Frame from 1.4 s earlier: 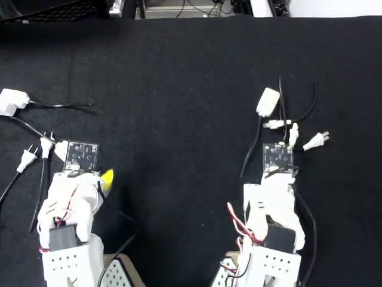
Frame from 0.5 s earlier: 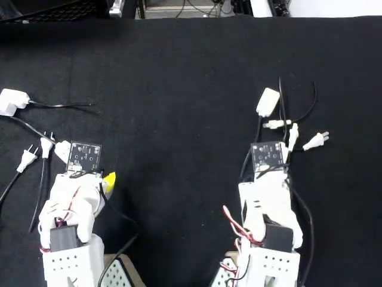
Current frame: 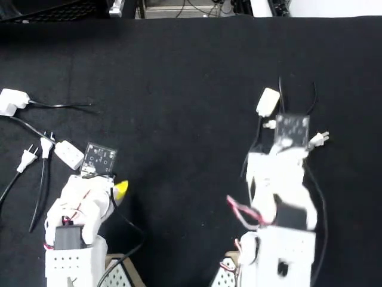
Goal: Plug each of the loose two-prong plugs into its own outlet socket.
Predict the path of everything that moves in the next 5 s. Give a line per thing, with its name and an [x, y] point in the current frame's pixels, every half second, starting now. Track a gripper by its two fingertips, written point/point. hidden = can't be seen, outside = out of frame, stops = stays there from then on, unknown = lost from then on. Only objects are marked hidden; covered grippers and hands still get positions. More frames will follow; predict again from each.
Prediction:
left gripper: [95, 173]/[127, 181] [97, 172]/[129, 180] [99, 172]/[130, 179] [100, 171]/[131, 179] [100, 171]/[131, 179] [100, 171]/[131, 179] [100, 171]/[131, 179] [100, 169]/[131, 177] [97, 156]/[131, 160] [117, 143]/[151, 153] [132, 139]/[165, 154]
right gripper: [279, 146]/[289, 148] [272, 131]/[288, 134] [265, 115]/[286, 120] [258, 99]/[285, 106] [260, 97]/[283, 103] [262, 95]/[281, 100] [226, 84]/[245, 85] [180, 96]/[199, 89] [156, 128]/[173, 115] [151, 139]/[168, 123] [153, 139]/[170, 122]

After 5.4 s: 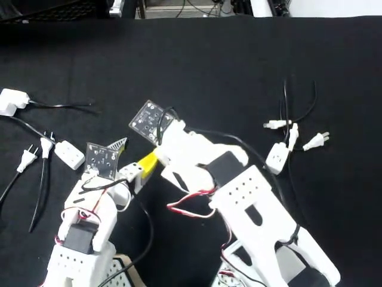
white outlet socket with black cord: hidden hidden hidden [164, 72] [175, 109] hidden hidden hidden hidden hidden hidden
left gripper: [127, 138]/[161, 148] [127, 138]/[161, 148] [104, 132]/[139, 136] [85, 128]/[122, 126] stops
right gripper: [153, 143]/[171, 126] [155, 141]/[172, 124] [149, 100]/[173, 85] [146, 74]/[175, 61] [159, 110]/[184, 98] [181, 136]/[214, 115] [207, 157]/[230, 142] [217, 172]/[232, 163] [213, 167]/[232, 157] [215, 161]/[237, 149] [220, 162]/[243, 151]

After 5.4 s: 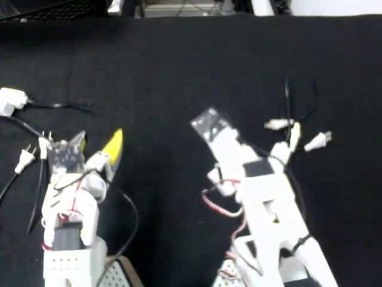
right gripper: [220, 169]/[243, 155] [223, 170]/[241, 160] [215, 164]/[232, 153] [184, 151]/[201, 138] [182, 149]/[198, 136] [179, 165]/[194, 152] [178, 164]/[193, 151] [172, 154]/[187, 142] [173, 156]/[187, 143] [168, 160]/[183, 147] [169, 167]/[184, 153]

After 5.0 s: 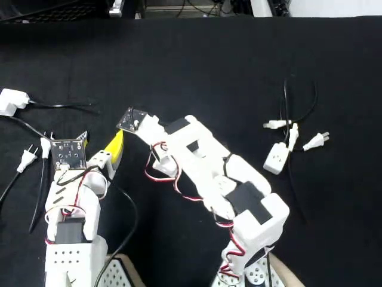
white outlet socket with black cord: hidden hidden hidden hidden hidden [119, 118] [142, 127] [163, 143] [170, 152] [174, 158] [175, 159]
right gripper: [169, 167]/[184, 153] [168, 163]/[183, 149] [167, 160]/[181, 146] [163, 156]/[178, 142] [143, 138]/[157, 124] [119, 128]/[133, 112] [135, 134]/[151, 119] [156, 150]/[172, 135] [163, 159]/[178, 144] [167, 165]/[182, 151] [173, 167]/[189, 151]

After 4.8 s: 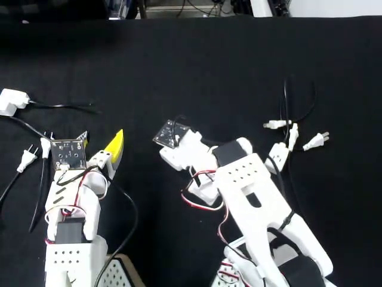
left gripper: [87, 131]/[122, 129] [87, 131]/[122, 129] [71, 138]/[106, 133] [45, 149]/[80, 139] [20, 157]/[53, 145] [14, 152]/[44, 149] [16, 154]/[44, 160] [20, 154]/[48, 161] [21, 151]/[48, 158] [20, 151]/[42, 160] [20, 152]/[36, 162]
right gripper: [167, 165]/[182, 151] [181, 170]/[200, 151] [198, 173]/[219, 154] [217, 175]/[240, 160] [229, 175]/[253, 163] stops

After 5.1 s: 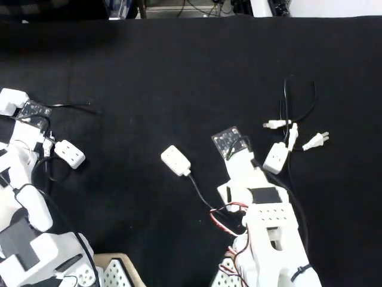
left gripper: [20, 152]/[35, 163] [22, 154]/[38, 166] [21, 154]/[37, 163] [20, 155]/[32, 163] [17, 155]/[28, 163] [13, 155]/[26, 164] [16, 154]/[29, 163] [25, 155]/[37, 164] [43, 161]/[55, 170] [75, 172]/[86, 182] [107, 184]/[116, 194]

